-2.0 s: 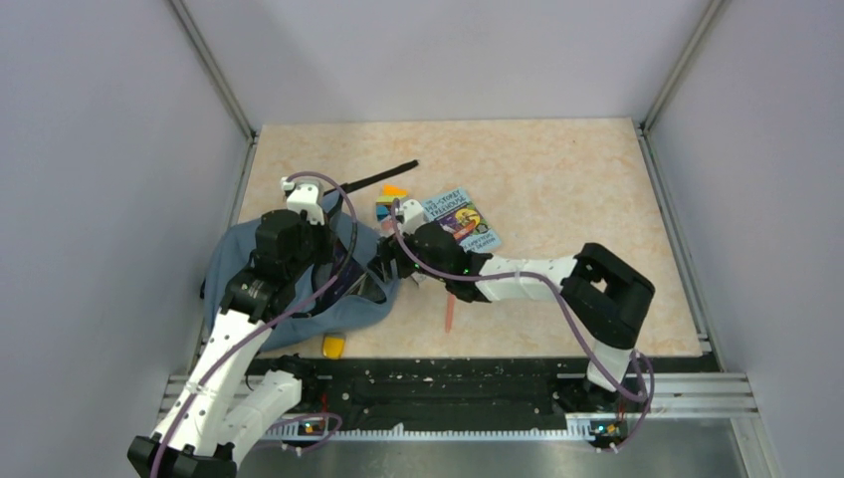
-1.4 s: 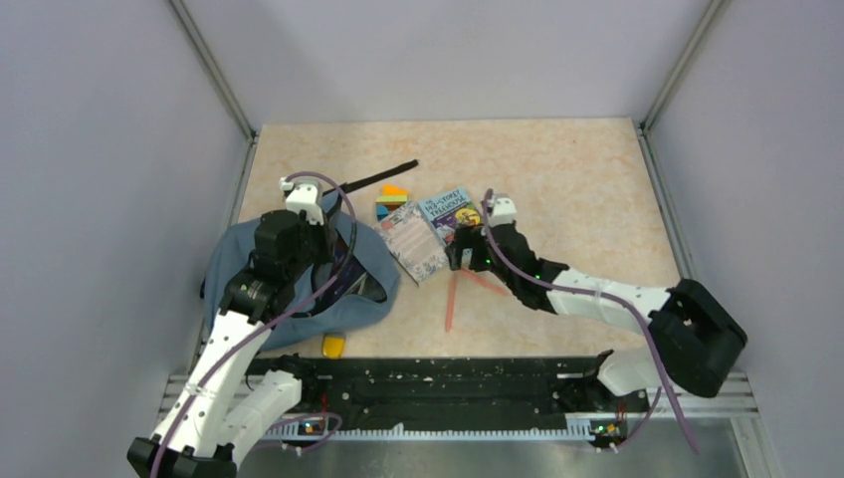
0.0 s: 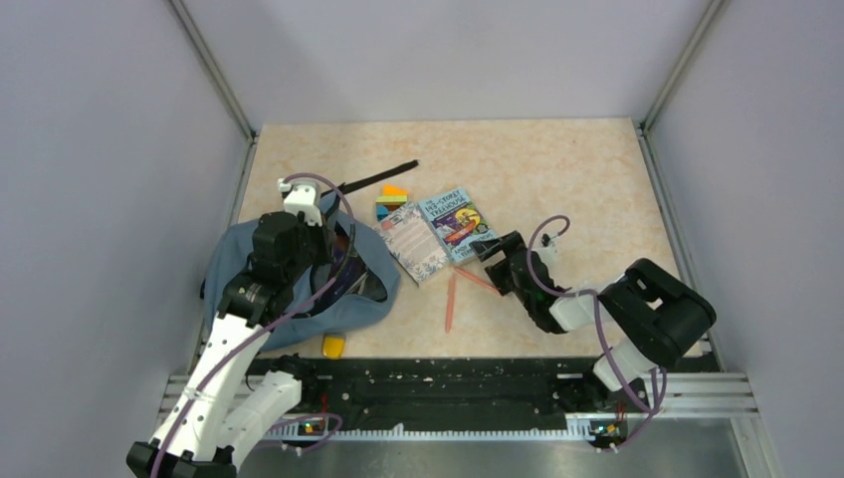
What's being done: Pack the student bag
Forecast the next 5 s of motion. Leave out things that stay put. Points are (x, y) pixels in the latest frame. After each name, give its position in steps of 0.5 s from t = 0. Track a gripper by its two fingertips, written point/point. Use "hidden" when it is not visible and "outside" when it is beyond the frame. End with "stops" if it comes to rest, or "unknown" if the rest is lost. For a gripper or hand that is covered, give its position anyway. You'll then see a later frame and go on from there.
light blue illustrated book: (459, 224) (463, 219) (466, 213) (468, 206) (465, 203) (446, 219) (405, 248) (384, 253) (365, 250) (339, 252) hidden
robot's right gripper: (472, 243)/(486, 266) (462, 231)/(472, 253) (468, 232)/(469, 234) (479, 223)/(481, 224) (486, 217)/(489, 217) (477, 237)/(479, 237) (443, 262)/(445, 261) (420, 266)/(421, 265) (394, 258)/(396, 256) (361, 259)/(363, 258) (326, 269)/(328, 267)

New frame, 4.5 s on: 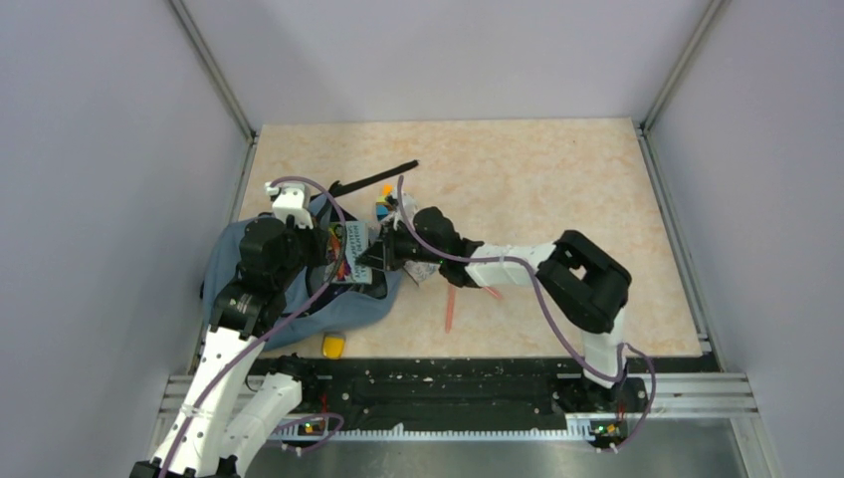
robot's right gripper: (358, 260)/(360, 259) (325, 269)/(327, 268) (322, 273)/(334, 263) (346, 267)/(361, 250) (427, 229)/(449, 217) (448, 249)/(467, 242) (440, 255)/(457, 250) (435, 255)/(449, 252) (423, 244)/(433, 244) (421, 246)/(433, 245) (413, 241)/(420, 240)

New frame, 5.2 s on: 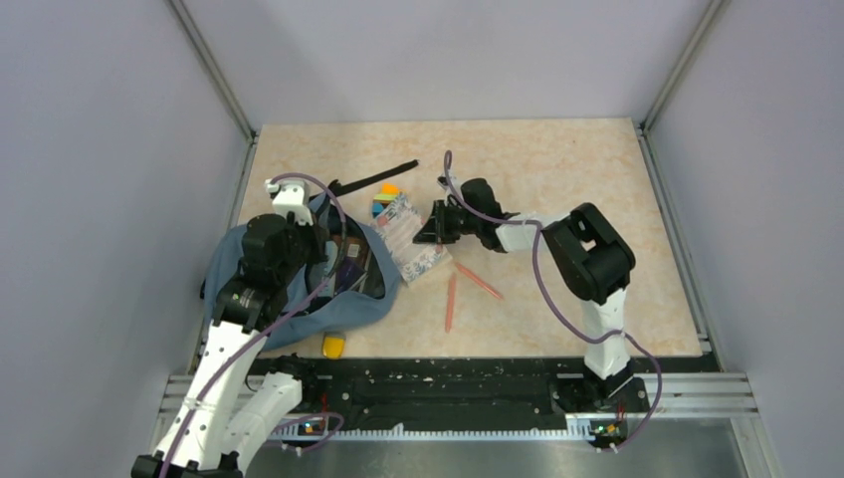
pink floral book: (407, 239) (416, 231) (425, 223) (399, 232) (368, 242) (337, 251) (321, 256) stops
robot's right gripper: (414, 240)/(415, 240) (427, 227)/(428, 227) (434, 226)/(434, 226) (386, 249)/(387, 248) (356, 253)/(357, 253) (323, 248)/(323, 247) (302, 255)/(302, 255) (308, 265)/(318, 258) (334, 262)/(348, 248) (360, 254)/(375, 237) (359, 266)/(372, 249)

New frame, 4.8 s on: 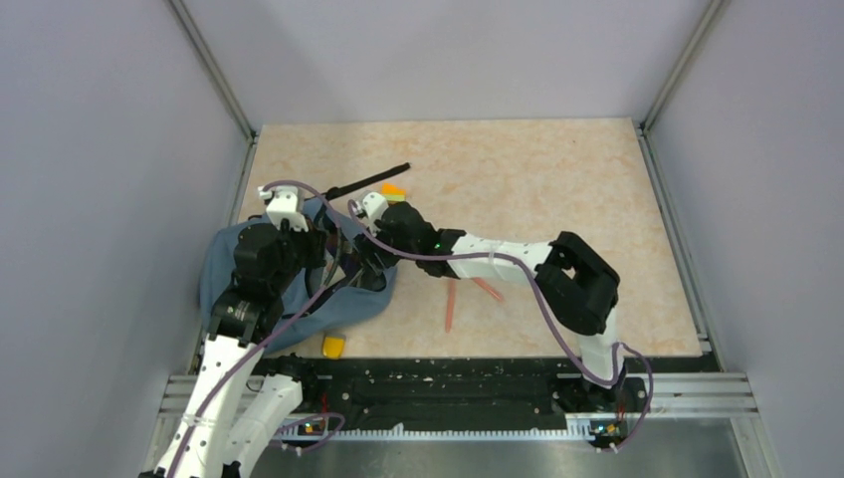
blue-grey backpack: (295, 272) (295, 272) (311, 276) (336, 277) (342, 276) stops
pink floral book: (320, 259) (320, 259) (339, 263) (364, 264) hidden hidden hidden hidden hidden hidden hidden
robot's left gripper: (327, 232)/(327, 232) (328, 232)/(328, 232) (355, 238)/(355, 238) (391, 244)/(395, 245) (336, 235)/(373, 240) (316, 269)/(351, 257) (314, 276)/(336, 266) (315, 276)/(325, 271) (322, 272)/(322, 272) stops
robot's right gripper: (362, 260)/(377, 243) (370, 253)/(371, 252) (401, 238)/(402, 238) (427, 238)/(434, 235) (453, 222)/(482, 212) (372, 323)/(379, 293) (341, 330)/(345, 306) (341, 315)/(341, 314) (360, 307)/(360, 307) (393, 291)/(393, 291) (429, 260)/(429, 260)

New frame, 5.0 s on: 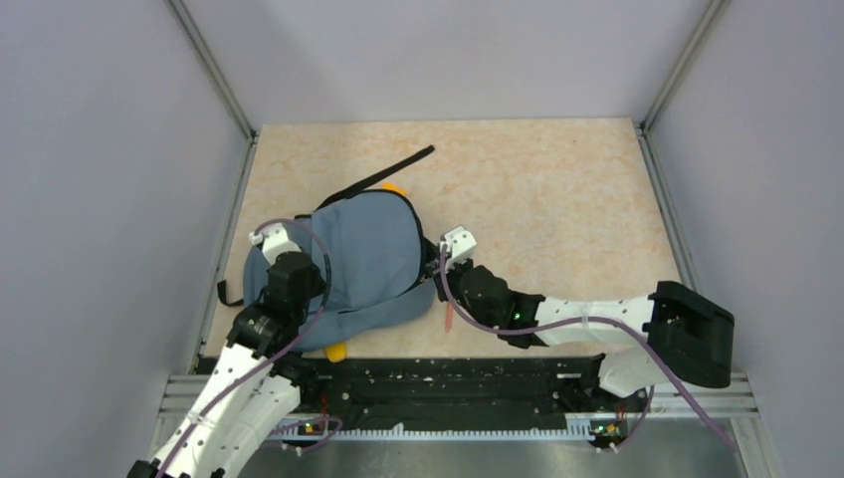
robot's left gripper: (316, 269)/(316, 269) (317, 244)/(346, 241) (397, 270)/(418, 284) (424, 277)/(432, 284) (426, 275)/(426, 275) (415, 285)/(415, 285) (407, 289)/(407, 289) (407, 290)/(407, 290) (404, 287)/(404, 287) (400, 287)/(400, 287) (371, 276)/(396, 285)
robot's right gripper: (429, 262)/(429, 262) (425, 255)/(425, 255) (434, 248)/(434, 247) (437, 248)/(437, 248) (451, 236)/(451, 236) (454, 205)/(454, 205) (425, 255)/(433, 236) (404, 275)/(411, 255) (409, 259)/(409, 258) (423, 223)/(423, 223) (420, 211)/(420, 210)

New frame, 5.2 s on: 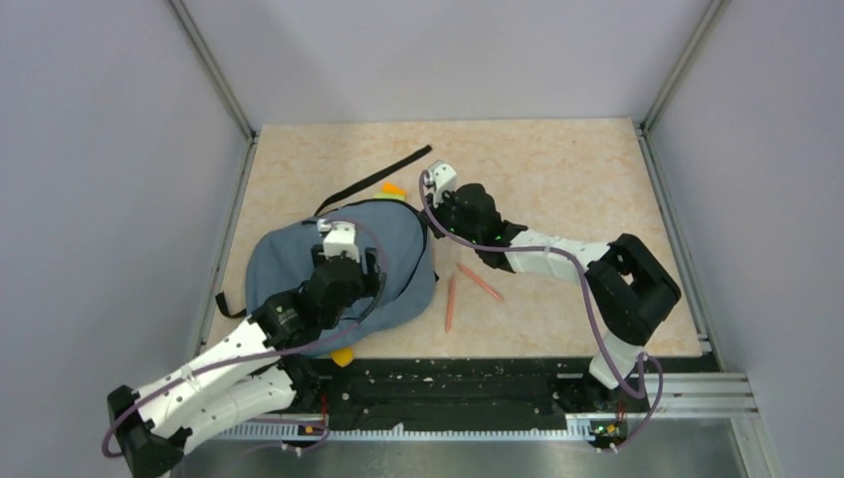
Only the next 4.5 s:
blue-grey backpack: (340, 276) (341, 266) (343, 256) (343, 242) (343, 227) (343, 226) (343, 226) (343, 225) (336, 228) (330, 231)
multicoloured block stack: (390, 201) (392, 198) (394, 196) (401, 191) (411, 185) stops
robot's left gripper: (345, 265)/(377, 267) (300, 254)/(336, 243) (332, 223)/(332, 223) (348, 180)/(351, 180) (322, 204)/(343, 198) (309, 268)/(335, 253) (327, 285)/(348, 271) (338, 272)/(338, 272) (317, 271)/(317, 271) (288, 250)/(314, 239)
robot's right gripper: (421, 212)/(421, 211) (424, 216)/(424, 216) (424, 224)/(424, 224) (403, 246)/(403, 246) (409, 243)/(409, 243) (411, 240)/(411, 240) (412, 241)/(412, 241) (423, 232)/(423, 232) (426, 208)/(426, 208) (418, 213)/(418, 213)

